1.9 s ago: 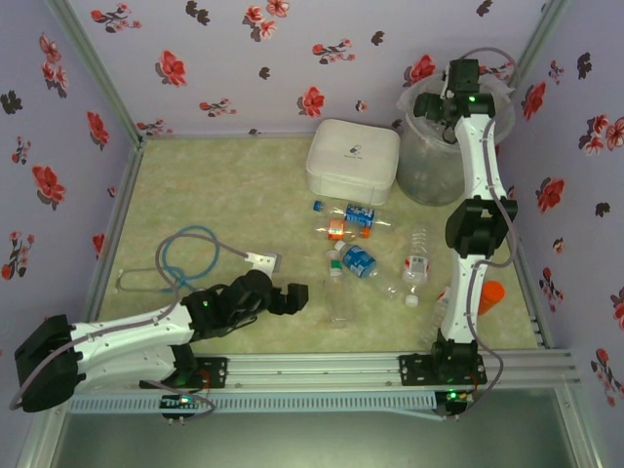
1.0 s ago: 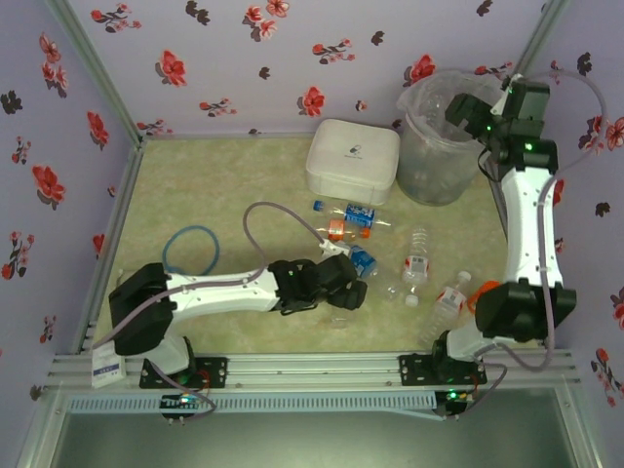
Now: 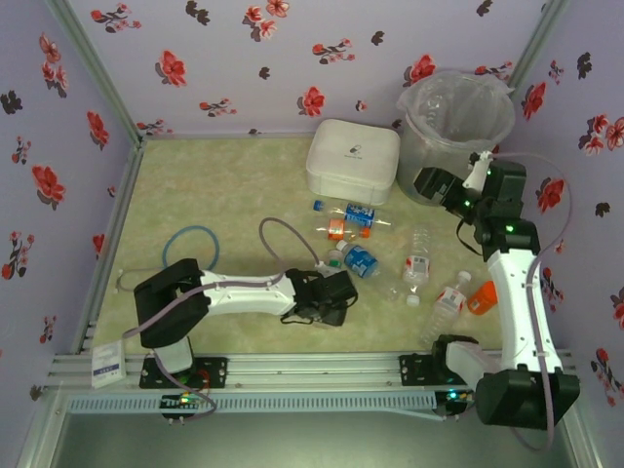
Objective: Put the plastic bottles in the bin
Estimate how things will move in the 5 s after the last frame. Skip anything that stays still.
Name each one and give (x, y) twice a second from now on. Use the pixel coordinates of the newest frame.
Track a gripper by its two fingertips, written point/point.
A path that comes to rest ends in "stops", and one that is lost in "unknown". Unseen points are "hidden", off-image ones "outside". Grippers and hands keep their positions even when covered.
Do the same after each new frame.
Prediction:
clear bottle with green cap: (331, 292) (325, 281) (319, 270) (313, 259) (329, 229) (419, 147) (465, 109) (449, 128) (442, 141) (450, 140) (458, 140)
robot's left gripper: (317, 303)/(339, 309) (303, 287)/(321, 291) (303, 270)/(319, 276) (307, 267)/(322, 274) (299, 263)/(327, 273) (289, 266)/(317, 274) (291, 269)/(318, 276) (290, 269)/(318, 276) (293, 269)/(322, 275) stops
robot's right gripper: (425, 170)/(449, 189) (384, 185)/(402, 200) (327, 204)/(341, 213) (317, 213)/(326, 218) (324, 200)/(334, 202) (449, 80)/(466, 85) (481, 62)/(497, 67) (452, 97)/(466, 100) (435, 107)/(447, 110) (418, 112)/(448, 125) (447, 82)/(481, 97)

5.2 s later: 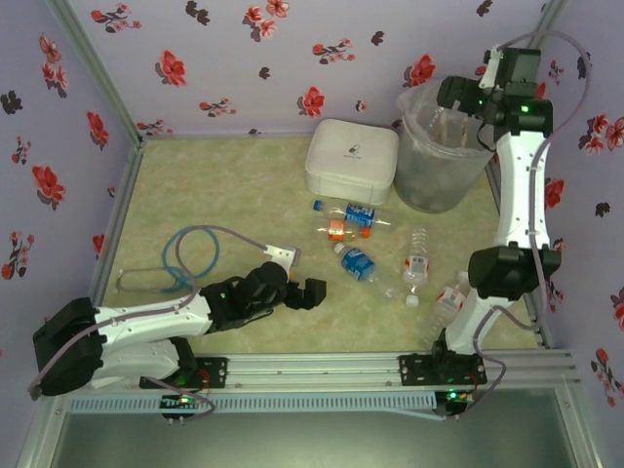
clear bottle with red and white label: (416, 265) (416, 265) (416, 265) (416, 265) (417, 264) (422, 261) (436, 212) (454, 132) (466, 74) (451, 103) (435, 156)
robot's left gripper: (293, 272)/(323, 279) (299, 268)/(331, 275) (304, 268)/(335, 274) (304, 268)/(334, 274) (305, 267)/(335, 272) (304, 267)/(334, 272) (305, 265)/(335, 269) (304, 264)/(333, 268) (293, 270)/(321, 271) (289, 270)/(318, 271) (289, 273)/(318, 274)
robot's right gripper: (451, 83)/(487, 99) (454, 139)/(487, 157) (427, 215)/(448, 227) (413, 228)/(438, 244) (413, 232)/(432, 245) (418, 228)/(434, 238) (427, 192)/(442, 201) (495, 57)/(514, 66) (477, 26)/(494, 32) (452, 70)/(466, 75) (439, 75)/(472, 86)

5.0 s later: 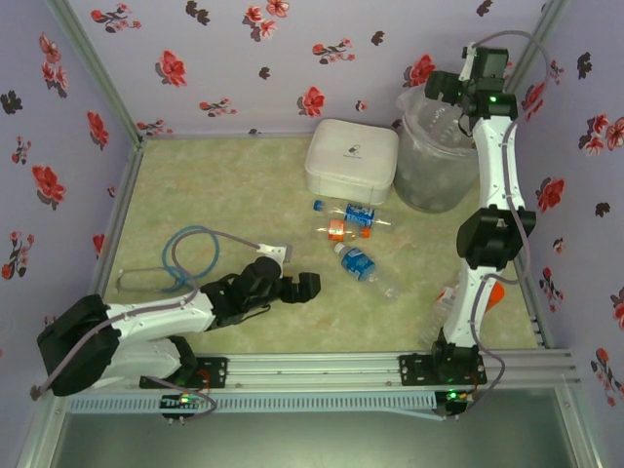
clear bottle with red and white label: (445, 309) (445, 309) (445, 309) (445, 309) (445, 309) (439, 310) (426, 310) (421, 305) (421, 299) (434, 225) (464, 104)
robot's left gripper: (289, 273)/(318, 274) (289, 274)/(318, 275) (291, 268)/(319, 268) (281, 270)/(309, 263) (272, 265)/(300, 256) (273, 269)/(301, 260) (274, 268)/(301, 259) (274, 268)/(301, 259) (273, 269)/(300, 259) (276, 263)/(302, 253) (275, 260)/(301, 250)
robot's right gripper: (439, 74)/(472, 86) (447, 69)/(481, 82) (429, 94)/(464, 108) (428, 209)/(465, 226) (440, 262)/(470, 280) (430, 270)/(458, 285) (423, 269)/(445, 281) (424, 267)/(441, 277) (428, 262)/(438, 268) (447, 168)/(458, 175) (490, 44)/(504, 48)

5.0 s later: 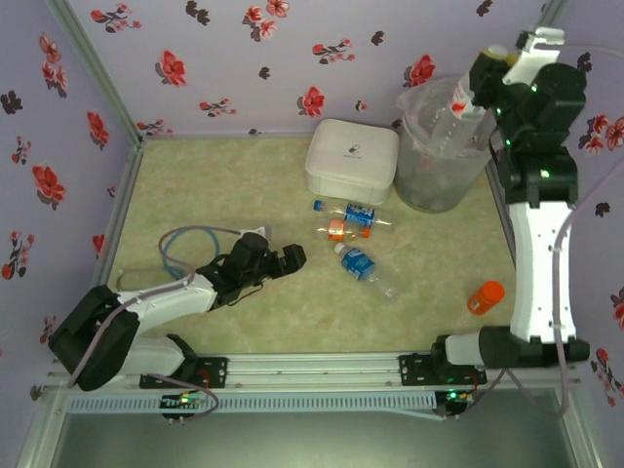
clear bottle with red and white label: (464, 104) (449, 89) (429, 112) (434, 114) (442, 124) (448, 136) stops
blue-label bottle with white cap: (368, 271) (368, 271) (368, 271) (368, 271) (368, 271) (368, 271) (368, 271) (368, 271) (368, 271) (367, 273) (415, 187)
robot's left gripper: (275, 260)/(301, 250) (264, 265)/(290, 255) (262, 267)/(288, 257) (261, 268)/(287, 258) (256, 270)/(283, 260) (261, 273)/(289, 263) (268, 274)/(296, 265) (275, 271)/(302, 261) (270, 270)/(296, 259) (260, 273)/(287, 263) (260, 274)/(286, 263)
robot's right gripper: (490, 46)/(504, 50) (460, 33)/(472, 35) (429, 70)/(440, 73) (437, 76)/(452, 85) (449, 79)/(477, 99) (456, 90)/(491, 111) (407, 157)/(440, 165) (359, 234)/(391, 228) (337, 261)/(366, 248) (338, 261)/(356, 252) (366, 181)/(387, 178)

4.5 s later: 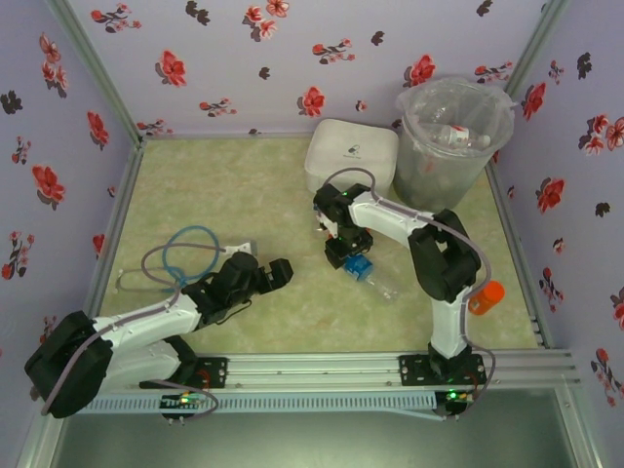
blue-label bottle with white cap: (367, 273) (415, 187) (464, 102) (455, 96) (437, 117) stops
robot's left gripper: (260, 273)/(287, 263) (260, 274)/(286, 263) (259, 274)/(286, 263) (259, 274)/(286, 263) (261, 271)/(289, 260) (263, 269)/(290, 258) (264, 270)/(291, 259) (264, 270)/(291, 259) (262, 271)/(290, 261) (276, 235)/(309, 240) (307, 218)/(329, 244)
robot's right gripper: (338, 261)/(356, 252) (368, 179)/(389, 176) (488, 52)/(506, 65) (461, 61)/(477, 72) (433, 89)/(448, 99) (434, 87)/(451, 101) (452, 90)/(470, 104) (434, 109)/(443, 115) (442, 103)/(466, 117) (440, 141)/(465, 162) (426, 193)/(450, 212)

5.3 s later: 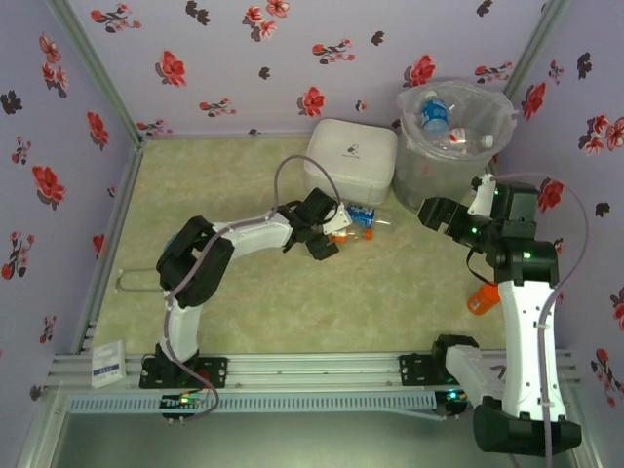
small orange-label bottle: (344, 232) (346, 232) (349, 233) (352, 231) (357, 225) (362, 219) hidden hidden hidden (470, 135) (466, 145)
robot's left gripper: (317, 215)/(331, 243) (322, 217)/(331, 235) (314, 224)/(330, 236) (331, 240)/(348, 248) (332, 244)/(349, 251) (326, 240)/(350, 249) (306, 239)/(335, 247) (295, 249)/(324, 255) (292, 248)/(321, 254) (290, 254)/(320, 260) (288, 257)/(318, 263)
robot's right gripper: (429, 201)/(455, 218) (421, 215)/(444, 234) (388, 222)/(400, 243) (364, 214)/(376, 229) (362, 211)/(374, 225) (378, 189)/(384, 194) (424, 141)/(435, 145) (477, 62)/(491, 66) (475, 74)/(487, 77) (476, 102)/(487, 105) (469, 128)/(479, 132)

